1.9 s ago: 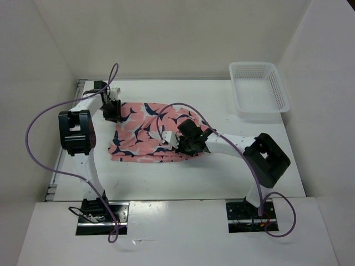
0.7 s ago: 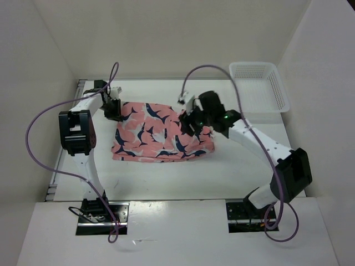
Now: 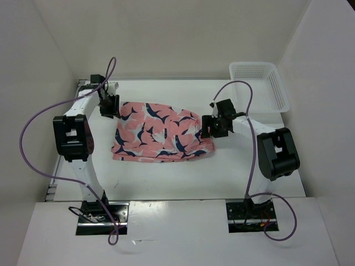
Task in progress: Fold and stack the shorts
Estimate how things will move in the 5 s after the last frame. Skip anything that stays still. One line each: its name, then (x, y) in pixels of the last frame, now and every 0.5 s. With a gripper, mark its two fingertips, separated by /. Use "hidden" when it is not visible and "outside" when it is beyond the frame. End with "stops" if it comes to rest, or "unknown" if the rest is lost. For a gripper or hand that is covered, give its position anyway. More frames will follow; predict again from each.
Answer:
pink shark-print shorts: (159, 133) (159, 133) (168, 134) (186, 129) (190, 127) (186, 133) (180, 134) stops
robot's left gripper: (114, 118)/(120, 117) (154, 119)/(160, 122) (167, 132)/(173, 134) (195, 132)/(199, 136) (151, 122)/(158, 124) (163, 131)/(163, 131) (163, 130)/(163, 130) (154, 124)/(159, 124) (140, 113)/(147, 113) (152, 116)/(159, 116) (159, 126)/(159, 126)
robot's right gripper: (202, 137)/(214, 137) (205, 140)/(207, 140) (207, 136)/(207, 136) (222, 101)/(222, 101) (211, 108)/(211, 108) (182, 110)/(182, 110) (164, 126)/(169, 122) (154, 128)/(158, 122) (170, 134)/(176, 126) (169, 137)/(173, 130) (173, 131)/(173, 131)

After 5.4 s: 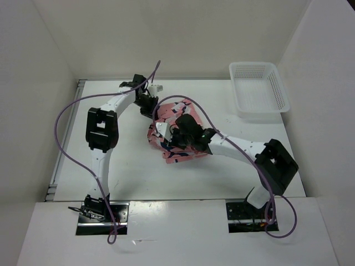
robot's left gripper: (158, 120)/(158, 120) (153, 120)/(155, 120) (147, 113)/(152, 113) (160, 119)/(163, 119) (159, 128)/(161, 128) (156, 120)/(159, 121) (157, 115)/(160, 116) (159, 111)/(162, 112) (167, 130)/(170, 131) (163, 154)/(166, 155) (158, 151)/(162, 153)
robot's right gripper: (170, 143)/(171, 141) (163, 153)/(164, 145) (159, 136)/(159, 136) (165, 146)/(165, 146) (162, 148)/(162, 148) (164, 152)/(165, 150) (187, 147)/(187, 147) (193, 150)/(193, 150) (194, 129)/(195, 128) (201, 147)/(205, 145) (201, 151)/(203, 150)

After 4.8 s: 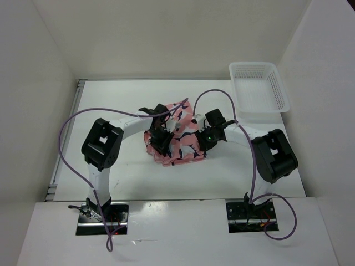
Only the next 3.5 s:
robot's left gripper: (162, 154)/(165, 155) (153, 143)/(158, 146) (165, 133)/(171, 137) (164, 147)/(169, 151) (164, 149)/(170, 154) (164, 118)/(176, 127) (91, 102)/(110, 102) (85, 110)/(104, 109)
robot's right gripper: (201, 150)/(203, 148) (203, 149)/(205, 147) (183, 105)/(184, 104) (180, 111)/(180, 111) (183, 104)/(183, 104) (193, 73)/(196, 72) (252, 88)/(260, 86) (261, 105)/(271, 103)

